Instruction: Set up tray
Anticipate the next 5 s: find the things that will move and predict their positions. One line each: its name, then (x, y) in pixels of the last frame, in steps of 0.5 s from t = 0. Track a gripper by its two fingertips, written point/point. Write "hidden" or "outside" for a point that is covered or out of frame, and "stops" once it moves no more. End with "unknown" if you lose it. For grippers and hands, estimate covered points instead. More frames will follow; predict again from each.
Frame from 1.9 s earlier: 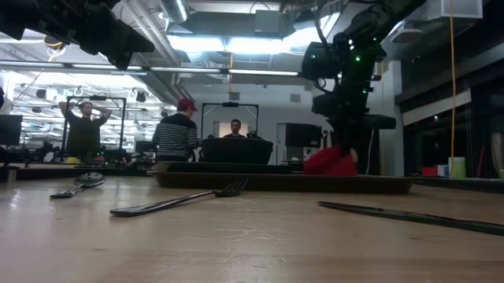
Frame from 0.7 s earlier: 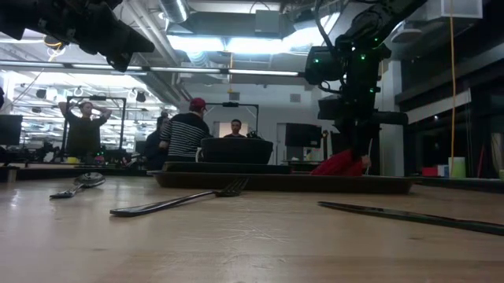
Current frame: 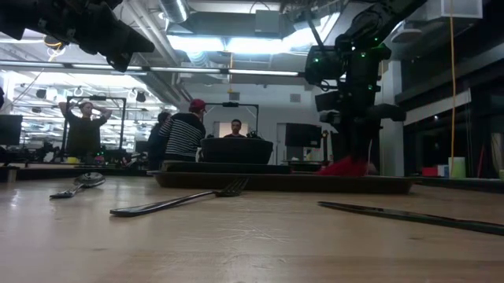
robot's left gripper: (153, 48)/(153, 48) (153, 48)/(153, 48) (153, 48)/(153, 48) (153, 48)/(153, 48) (151, 54)/(150, 54) (151, 54)/(151, 54) (151, 54)/(151, 54) (151, 54)/(151, 54) (152, 54)/(151, 53) (157, 92)/(157, 92) (184, 98)/(184, 98)
robot's right gripper: (351, 163)/(346, 162) (352, 162)/(345, 162) (335, 120)/(333, 122) (316, 84)/(316, 84) (311, 78)/(311, 78) (300, 64)/(301, 64) (294, 79)/(295, 80) (292, 105)/(293, 106) (299, 123)/(299, 124) stops

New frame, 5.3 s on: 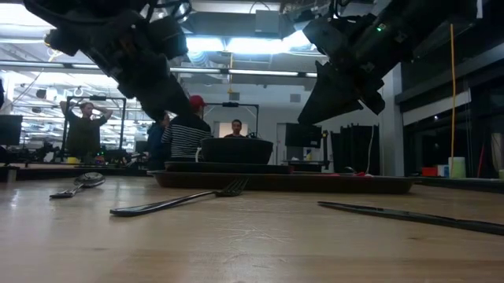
metal fork: (181, 200) (181, 200) (181, 200) (181, 200) (181, 200) (181, 200) (171, 199) (154, 199) (146, 195) (168, 132) (187, 86)
robot's left gripper: (195, 118)/(194, 116) (189, 147)/(189, 144) (203, 143)/(203, 143) (223, 152)/(223, 152) (214, 154)/(217, 153) (209, 159)/(216, 157) (201, 190)/(210, 191) (183, 198)/(186, 201) (174, 198)/(174, 198) (197, 129)/(197, 129) (207, 75)/(207, 75)
robot's right gripper: (298, 123)/(300, 124) (298, 123)/(300, 124) (298, 122)/(300, 123) (305, 114)/(307, 115) (310, 110)/(312, 111) (311, 110)/(311, 111) (310, 109)/(312, 111) (310, 110)/(312, 111) (310, 110)/(312, 111) (306, 103)/(308, 105) (280, 47)/(281, 48)

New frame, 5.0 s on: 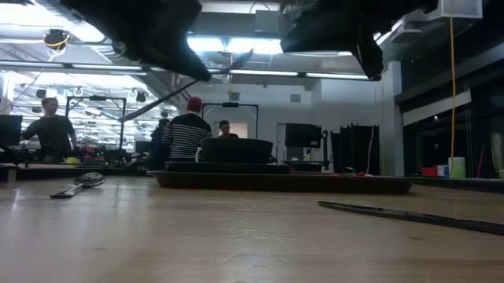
metal fork: (187, 86) (205, 61) (206, 58) (204, 57) (201, 53) (193, 40) (192, 31) (189, 29) (189, 29) (189, 29) (194, 33)
robot's left gripper: (207, 75)/(207, 75) (221, 50)/(221, 50) (225, 45)/(225, 45) (224, 43)/(224, 43) (223, 43)/(224, 43) (217, 20)/(217, 20) (215, 16)/(216, 15) stops
robot's right gripper: (280, 47)/(281, 48) (262, 29)/(265, 36) (252, 18)/(256, 26) (244, 15)/(247, 24) (243, 2)/(246, 13) (249, 4)/(252, 15) (248, 4)/(252, 14) (248, 3)/(251, 13) (247, 4)/(249, 11) outside/(250, 16) outside/(247, 20)

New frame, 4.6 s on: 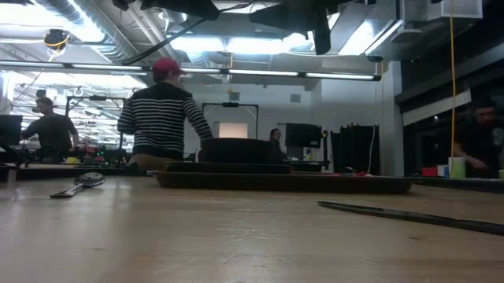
metal fork: (189, 29) (195, 34) (202, 39) (210, 42) (215, 40) (217, 38) (237, 56) (247, 68) (292, 70) (317, 81) (321, 97)
robot's left gripper: (214, 13)/(214, 13) (215, 16)/(216, 16) (223, 25)/(223, 25) (226, 28)/(227, 28) (232, 25)/(233, 24) outside (140, 14)/(141, 12) (171, 72)/(171, 72) (209, 63)/(209, 63) (202, 34)/(202, 34) (209, 40)/(209, 40)
robot's right gripper: outside/(249, 16) outside/(246, 17) (246, 6)/(247, 8) (247, 7)/(247, 8) (248, 5)/(248, 6) outside (262, 24)/(263, 24) (255, 43)/(256, 44) (291, 44)/(291, 45) (314, 64)/(314, 64) (319, 78)/(319, 78)

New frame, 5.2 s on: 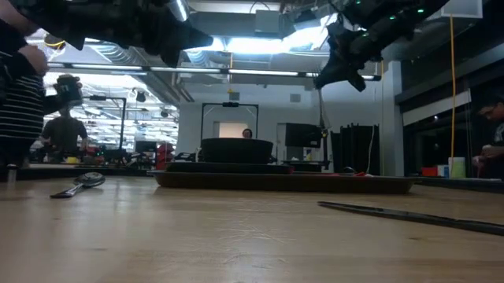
metal fork: (321, 104) (322, 117) (322, 130) (323, 143) (321, 160) (324, 163) (324, 164) (324, 162) (324, 164) (324, 173) (324, 175)
robot's right gripper: (315, 84)/(315, 84) (310, 119)/(310, 119) (312, 133)/(312, 133) (311, 136)/(311, 137) (311, 150)/(312, 151) (314, 152)/(314, 152) (315, 153)/(315, 153) (313, 157)/(313, 157) (314, 157)/(314, 157) (315, 170)/(315, 171) (314, 170)/(316, 172)

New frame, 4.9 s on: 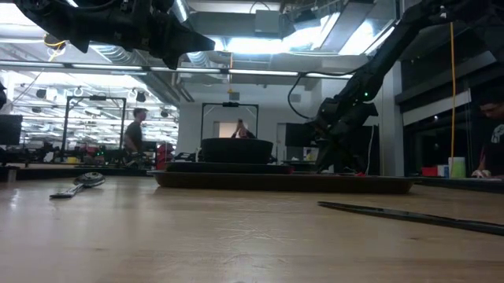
robot's left gripper: (215, 45)/(215, 45) (215, 45)/(215, 45) (215, 45)/(215, 45) (212, 53)/(212, 52) (182, 90)/(182, 90) (119, 143)/(119, 143) (99, 148)/(99, 148) (96, 148)/(96, 148) (91, 150)/(91, 150) (88, 152)/(92, 150) (79, 163)/(84, 160)
robot's right gripper: (314, 170)/(316, 172) (315, 169)/(317, 171) (327, 132)/(327, 132) (329, 104)/(329, 104) (329, 91)/(329, 92) (332, 84)/(332, 86) (332, 84)/(332, 86) (328, 98)/(328, 99) (316, 98)/(316, 100) stops

